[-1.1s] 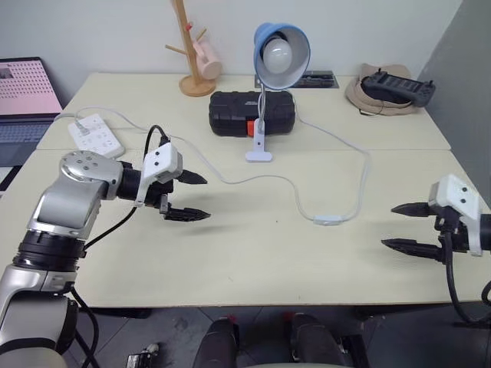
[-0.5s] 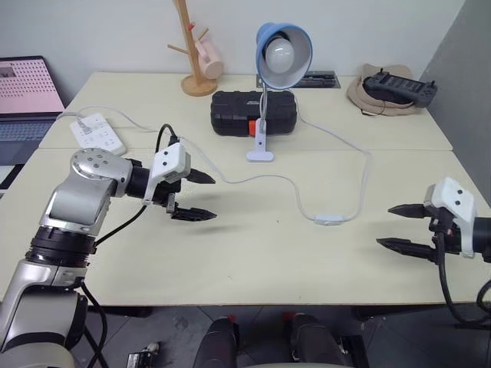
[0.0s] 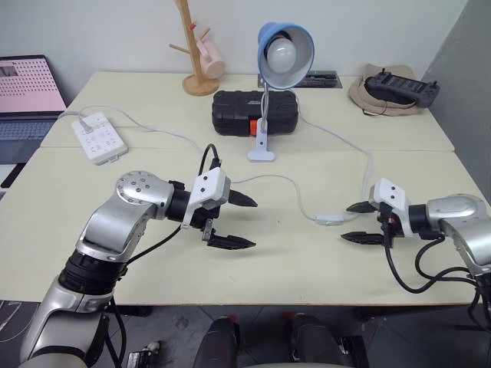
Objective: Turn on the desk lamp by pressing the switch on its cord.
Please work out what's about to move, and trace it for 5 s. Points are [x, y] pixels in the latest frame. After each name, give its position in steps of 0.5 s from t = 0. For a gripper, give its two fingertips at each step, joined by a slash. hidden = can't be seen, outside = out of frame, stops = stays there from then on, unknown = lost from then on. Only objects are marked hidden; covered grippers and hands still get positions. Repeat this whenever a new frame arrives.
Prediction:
white lamp cord switch: [329, 220] [330, 220] [329, 214] [315, 182] [305, 169] [301, 174] [302, 174] [304, 172] stops
left gripper: [258, 205]/[256, 244] [255, 206]/[254, 244] [254, 203]/[256, 239] [264, 186]/[272, 207] [295, 171]/[297, 173] [302, 171]/[304, 173] [302, 165]/[303, 167] [303, 168]/[304, 169] [304, 176]/[305, 177] [305, 175]/[306, 176] [308, 174]/[309, 176]
right gripper: [345, 209]/[341, 236] [335, 209]/[331, 232] [334, 214]/[330, 222] [316, 193]/[313, 196] [305, 183]/[302, 184] [301, 189]/[299, 190] [300, 191]/[298, 193] [302, 190]/[299, 192] [303, 189]/[301, 190] stops

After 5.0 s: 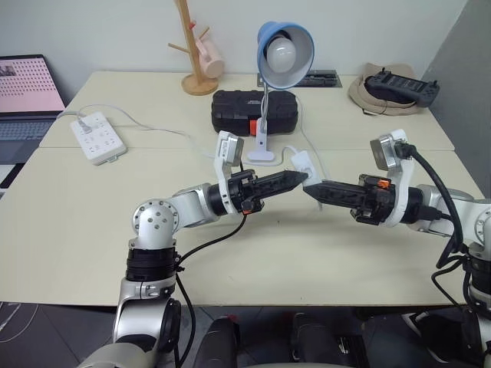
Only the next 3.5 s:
white lamp cord switch: [306, 169] [306, 174] [303, 177] [304, 176] [303, 175] [308, 165] [300, 179] [288, 201]
left gripper: [308, 174]/[309, 176] [307, 167]/[308, 169] [306, 172]/[308, 173] [306, 169]/[308, 170] [307, 167]/[308, 169] [277, 172]/[282, 175] [241, 184]/[251, 201] [224, 193]/[237, 224]
right gripper: [305, 187]/[302, 189] [304, 191]/[302, 193] [302, 194]/[299, 195] [302, 193]/[300, 195] [301, 193]/[299, 194] [306, 181]/[304, 183] [303, 184]/[301, 191] [295, 195]/[293, 205]

